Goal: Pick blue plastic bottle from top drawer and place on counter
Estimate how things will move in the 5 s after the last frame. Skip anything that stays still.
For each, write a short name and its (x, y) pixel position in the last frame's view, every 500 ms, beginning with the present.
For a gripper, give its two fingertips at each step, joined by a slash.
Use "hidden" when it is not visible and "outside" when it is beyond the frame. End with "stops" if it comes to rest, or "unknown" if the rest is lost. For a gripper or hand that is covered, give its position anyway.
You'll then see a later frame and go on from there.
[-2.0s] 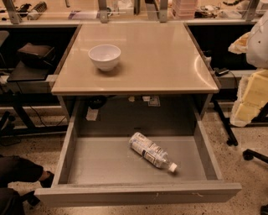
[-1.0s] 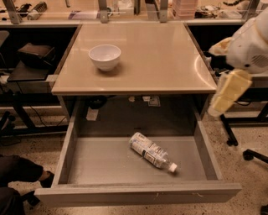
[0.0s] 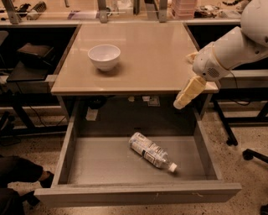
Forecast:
robot gripper with yellow fingers: (178, 105)/(187, 58) (172, 120)/(189, 70) (165, 131)/(184, 82) (157, 141)/(175, 93) (144, 152)/(163, 107) (134, 160)/(155, 117) (132, 159)/(154, 116) (128, 160)/(152, 121) (127, 162)/(152, 126) (129, 163)/(153, 128) (131, 159)/(150, 131)

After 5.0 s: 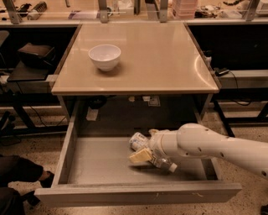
clear plastic bottle with blue-white label: (152, 152) (152, 152) (155, 150) (179, 128) (204, 106) (221, 88) (224, 77) (210, 72) (186, 48) (167, 29) (160, 34)
robot gripper with yellow fingers: (131, 159)/(150, 131) (133, 152)/(145, 135) (137, 149)/(147, 134) (159, 126)/(170, 109) (181, 103)/(193, 85) (197, 84)/(209, 65) (199, 73)/(213, 54) (187, 69)/(200, 50) (165, 46)/(178, 27) (149, 29)/(160, 10) (143, 33)/(153, 17)

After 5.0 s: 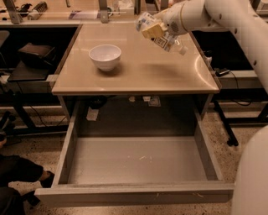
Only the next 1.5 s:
clear plastic bottle with blue-white label: (160, 34) (161, 50) (161, 54) (161, 54)
robot gripper with yellow fingers: (143, 33)/(153, 17) (144, 49)/(154, 35) (145, 53)/(155, 39) (145, 53)/(155, 39)

